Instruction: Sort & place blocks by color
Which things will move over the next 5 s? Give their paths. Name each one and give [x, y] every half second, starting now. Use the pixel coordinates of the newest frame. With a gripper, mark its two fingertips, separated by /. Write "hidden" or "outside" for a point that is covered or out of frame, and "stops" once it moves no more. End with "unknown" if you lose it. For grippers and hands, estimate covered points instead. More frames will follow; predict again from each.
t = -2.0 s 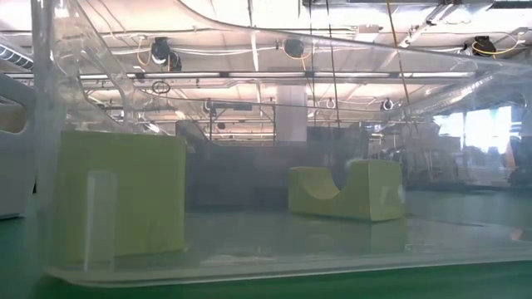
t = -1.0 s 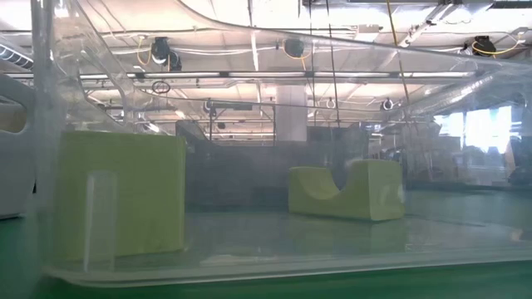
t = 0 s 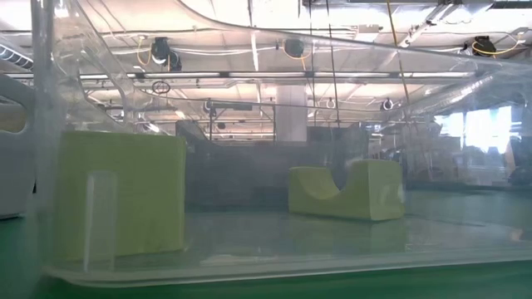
green cylinder block: hidden hidden hidden [280, 4] hidden [332, 140] [307, 147] [290, 152] stops
robot's left gripper: outside outside outside outside [255, 13]/outside outside outside [244, 46]/[257, 29] [205, 123]/[220, 118] [201, 150]/[215, 149] [216, 147]/[230, 144]
robot's right gripper: outside outside outside outside outside outside outside/[331, 19] outside/[329, 12] outside/[325, 24] stops

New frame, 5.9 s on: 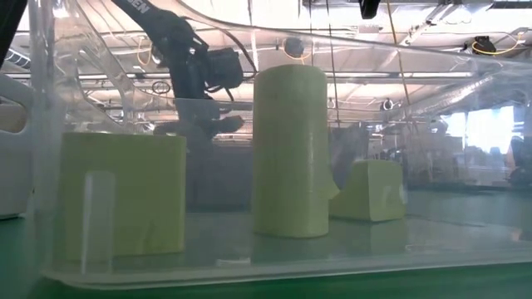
clear plastic bin: [289, 158] [289, 158] [289, 158] [289, 158] [289, 158] [289, 158] [287, 158] [264, 157] [223, 156] [210, 157] [205, 158]
green rectangular block: [121, 194] [121, 194] [121, 194] [121, 194] [121, 194] [121, 194] [121, 195] [96, 195] [48, 192] [41, 191] [38, 190]
green arch block: [347, 192] [347, 192] [347, 192] [347, 192] [347, 192] [347, 192] [347, 192] [327, 191] [282, 190] [269, 190] [263, 189]
green cylinder block: [290, 152] [290, 152] [290, 152] [290, 152] [290, 152] [290, 152] [290, 152] [263, 153] [205, 156] [189, 157] [183, 157]
robot's left gripper: [205, 166]/[206, 166] [174, 153]/[174, 153] [172, 154]/[174, 154] [173, 156]/[181, 157] [177, 129]/[191, 128] [186, 95]/[198, 90] [201, 81]/[212, 74] stops
robot's right gripper: outside [313, 52]/[324, 65] [311, 119]/[321, 127] [307, 142]/[314, 145] [310, 149]/[317, 151] [309, 143]/[319, 149] [304, 148]/[314, 156] [289, 171]/[296, 174] [287, 176]/[293, 177] [287, 186]/[293, 183] [288, 191]/[290, 190]

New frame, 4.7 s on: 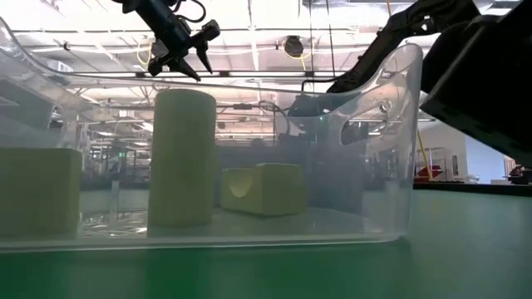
blue cube block: hidden hidden hidden hidden hidden [290, 94] [291, 68] [293, 43] hidden hidden hidden
robot's left gripper: [202, 80]/[212, 74] [203, 80]/[213, 73] [203, 80]/[214, 73] [205, 80]/[215, 73] [203, 82]/[213, 76] [195, 90]/[206, 85] [197, 89]/[209, 84] [207, 76]/[220, 66] [205, 49]/[218, 35] [217, 38]/[231, 19] [245, 15]/outside
robot's right gripper: [286, 191]/[291, 189] [288, 190]/[289, 189] [292, 177]/[292, 177] [301, 178]/[301, 178] [305, 145]/[305, 145] [294, 86]/[294, 86] [280, 62]/[280, 62] [306, 37]/[306, 37] [316, 89]/[316, 89] [317, 97]/[316, 102] [311, 67]/[308, 87]

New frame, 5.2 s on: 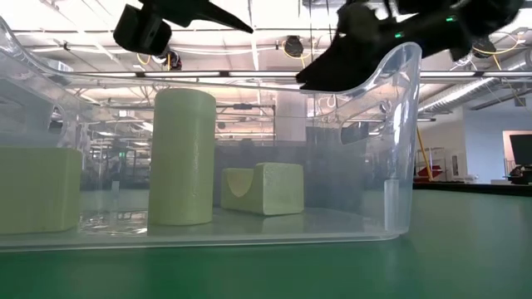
robot's left gripper: [249, 27]/outside [241, 18]/outside [215, 25]/outside [212, 34]/outside [213, 35]/outside [211, 33]/outside [211, 32]/outside [194, 17]/outside [153, 15]/outside [135, 1]/outside [151, 18]/outside
robot's right gripper: [298, 80]/[302, 91] [275, 111]/[285, 124] [256, 149]/[269, 158] [265, 155]/[270, 158] [268, 157]/[269, 158] [300, 162]/[301, 163] [311, 142]/[312, 142] [323, 165]/[324, 166] [317, 159]/[328, 163] [308, 75]/[316, 85] outside

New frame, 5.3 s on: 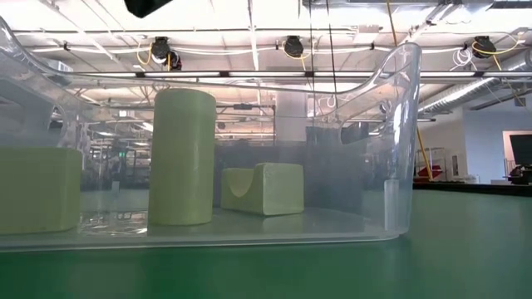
clear plastic bin: [205, 158] [205, 158] [214, 155] [254, 146] [259, 147] [263, 148] stops
green rectangular block: [38, 190] [38, 190] [34, 184] [20, 162] [37, 182] [53, 194] [68, 195] [74, 196] stops
green arch block: [263, 189] [263, 189] [273, 188] [317, 184] [329, 189] [344, 193] [361, 193] [368, 193] stops
green cylinder block: [183, 157] [183, 157] [187, 150] [207, 124] [230, 131] [258, 135] [292, 136] [305, 136] stops
robot's left gripper: outside [147, 82]/[137, 68] [150, 137]/[144, 131] [179, 90]/[179, 89] [193, 102]/[192, 100] [211, 120]/[210, 117] [208, 118]/[203, 109] [220, 9]/outside outside outside [58, 12]/outside
robot's right gripper: outside outside outside outside outside outside outside outside outside/[412, 28] [438, 54]/[422, 74] [450, 78]/[435, 98]

